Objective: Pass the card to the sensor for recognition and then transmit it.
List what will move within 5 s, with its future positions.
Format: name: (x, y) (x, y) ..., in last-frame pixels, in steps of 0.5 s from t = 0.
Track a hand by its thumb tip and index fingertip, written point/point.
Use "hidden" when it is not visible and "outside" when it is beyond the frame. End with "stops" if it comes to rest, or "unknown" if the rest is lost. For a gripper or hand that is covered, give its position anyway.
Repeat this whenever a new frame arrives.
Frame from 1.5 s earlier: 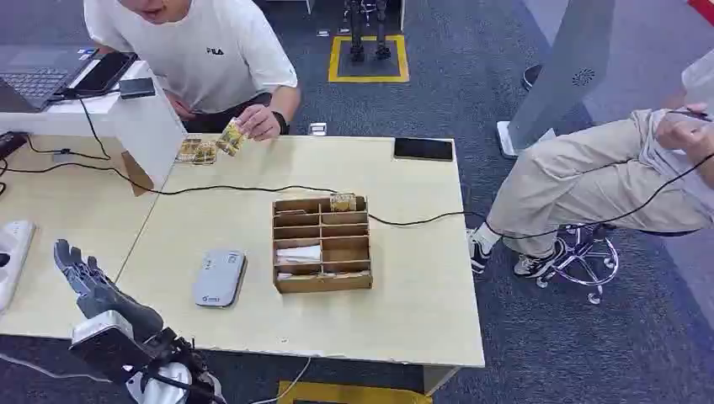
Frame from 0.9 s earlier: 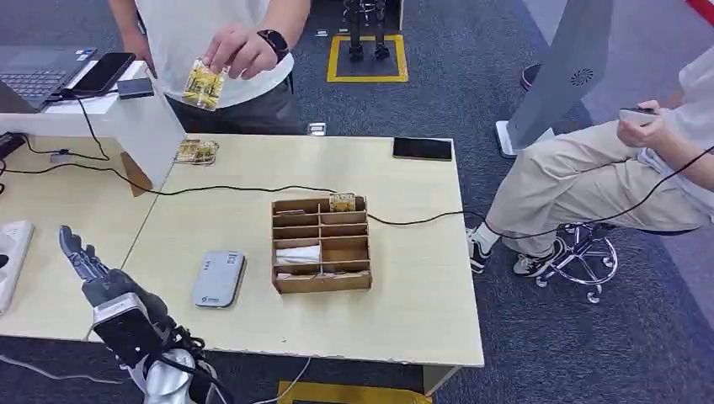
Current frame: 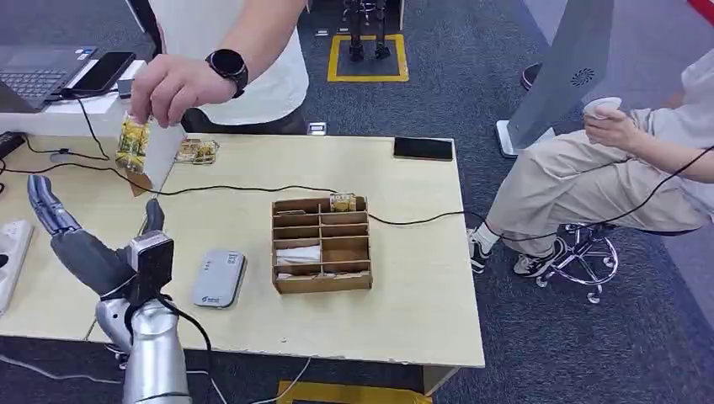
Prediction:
gold patterned card: (133, 143) (114, 157) (95, 171) (76, 185) (94, 188) (120, 191) (159, 214) (184, 230) (200, 233) hidden hidden
robot hand: (153, 202)/(41, 177) (123, 201)/(46, 184) (93, 200)/(52, 191) (64, 199)/(57, 198) (78, 202)/(78, 199) (102, 204)/(107, 199) (150, 218)/(154, 214) (177, 233)/(181, 227) (197, 236)/(200, 231) (212, 240)/(214, 233) (230, 239)/(232, 231)
standing person's right hand: (133, 109)/(139, 122) (115, 121)/(115, 132) (98, 132)/(90, 142) (80, 144)/(65, 153) (149, 148)/(143, 158) (202, 151)/(205, 164) (188, 152)/(190, 165) (185, 153)/(185, 162) (272, 182)/(275, 190) (334, 192)/(341, 203) (280, 178)/(287, 185)
seated person's hand: (598, 108)/(585, 118) (601, 108)/(588, 116) (605, 107)/(591, 115) (608, 106)/(595, 113) (594, 130)/(586, 138) (582, 152)/(578, 160) (579, 162)/(576, 170) (574, 160)/(571, 168) (568, 154)/(564, 162) (553, 148)/(549, 155) (539, 139)/(537, 146)

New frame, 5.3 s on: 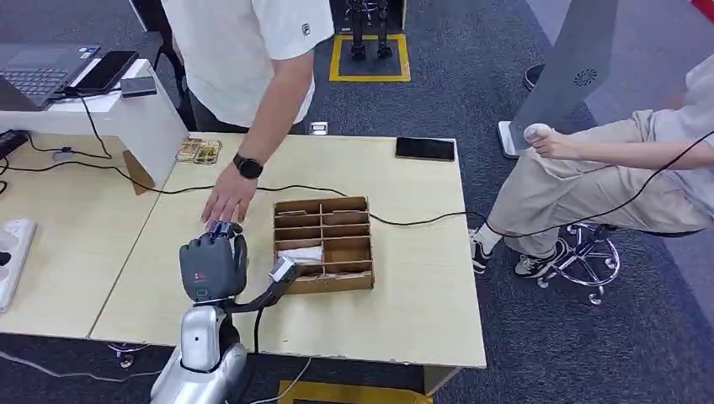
gold patterned card: hidden (236, 227) (242, 238) (250, 250) (253, 251) (251, 239) (248, 223) (233, 202) (221, 165) (210, 150) (205, 150)
gray card reader: hidden (242, 268) (248, 257) stops
robot hand: (238, 234)/(240, 228) (230, 231)/(230, 223) (233, 242)/(233, 234) (243, 252)/(243, 244) (246, 254)/(246, 246) (242, 244)/(240, 237) (236, 231)/(232, 224) (229, 211)/(220, 203) (241, 198)/(187, 170) (245, 199)/(160, 159) (286, 254)/(210, 184)
standing person's right hand: (204, 219)/(209, 230) (234, 231)/(241, 251) (236, 227)/(243, 240) (245, 221)/(251, 235) (249, 219)/(259, 233) (247, 207)/(261, 224) (244, 192)/(260, 213) (245, 194)/(250, 199) (232, 158)/(236, 163) (218, 137)/(226, 148) (263, 174)/(280, 189)
seated person's hand: (533, 133)/(529, 141) (525, 144)/(521, 152) (525, 150)/(521, 157) (526, 157)/(523, 164) (526, 156)/(521, 163) (539, 124)/(527, 135) (556, 86)/(535, 100) (567, 68)/(544, 81) (626, 62)/(597, 71) (660, 64)/(639, 76) (669, 68)/(656, 85)

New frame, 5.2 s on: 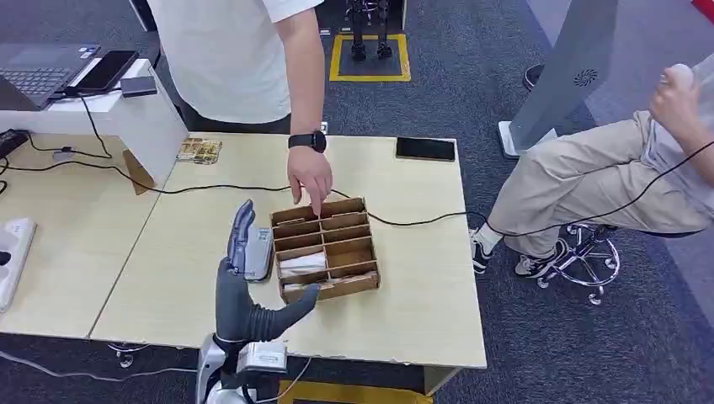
robot hand: (315, 288)/(250, 201) (338, 309)/(331, 254) (344, 313)/(358, 266) (337, 305)/(353, 257) (332, 301)/(350, 253) (322, 287)/(337, 246) (319, 284)/(334, 248) (317, 284)/(332, 248) (315, 283)/(331, 247) stops
standing person's right hand: (297, 202)/(318, 215) (295, 188)/(312, 201) (249, 128)/(257, 136) outside outside outside outside outside outside outside outside
standing person's left hand: outside outside (166, 67)/(166, 77) (169, 74)/(169, 86) (171, 80)/(172, 92) stops
seated person's hand: (672, 69)/(658, 87) (650, 80)/(639, 94) (621, 94)/(614, 105) (605, 102)/(598, 111) (592, 109)/(588, 119) (582, 118)/(579, 128) (581, 117)/(579, 127) (585, 113)/(582, 123) (591, 109)/(586, 119) (596, 106)/(590, 116) (606, 104)/(602, 115)

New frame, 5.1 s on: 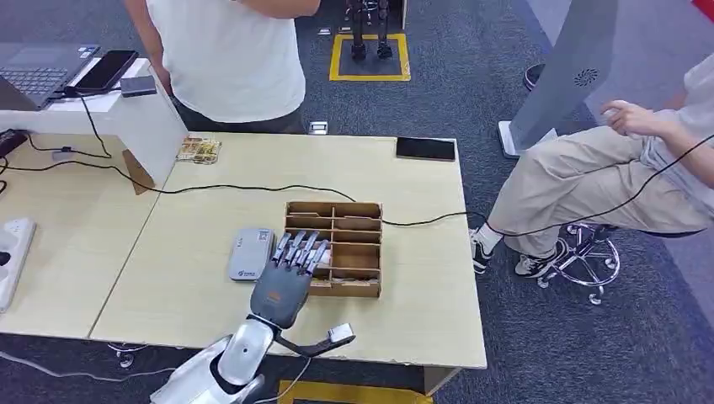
gold patterned card: hidden hidden hidden hidden hidden hidden hidden hidden hidden (284, 229) (242, 188)
robot hand: (311, 279)/(327, 243) (319, 283)/(337, 250) (319, 286)/(338, 252) (310, 280)/(327, 245) (312, 281)/(329, 250) (314, 283)/(329, 257) (316, 287)/(324, 279) (308, 273)/(315, 264) (300, 258)/(305, 249) (272, 233)/(272, 222) (235, 193)/(223, 178)
standing person's right hand: outside outside outside outside outside outside outside outside outside (236, 118)/(247, 131) (249, 173)/(270, 188)
seated person's hand: (608, 104)/(605, 115) (615, 104)/(611, 115) (609, 105)/(605, 116) (604, 111)/(601, 122) (604, 112)/(600, 122) (604, 110)/(600, 120) (601, 119)/(597, 129) (612, 100)/(607, 111) (622, 81)/(617, 93) (628, 60)/(613, 74) (633, 45)/(601, 59)

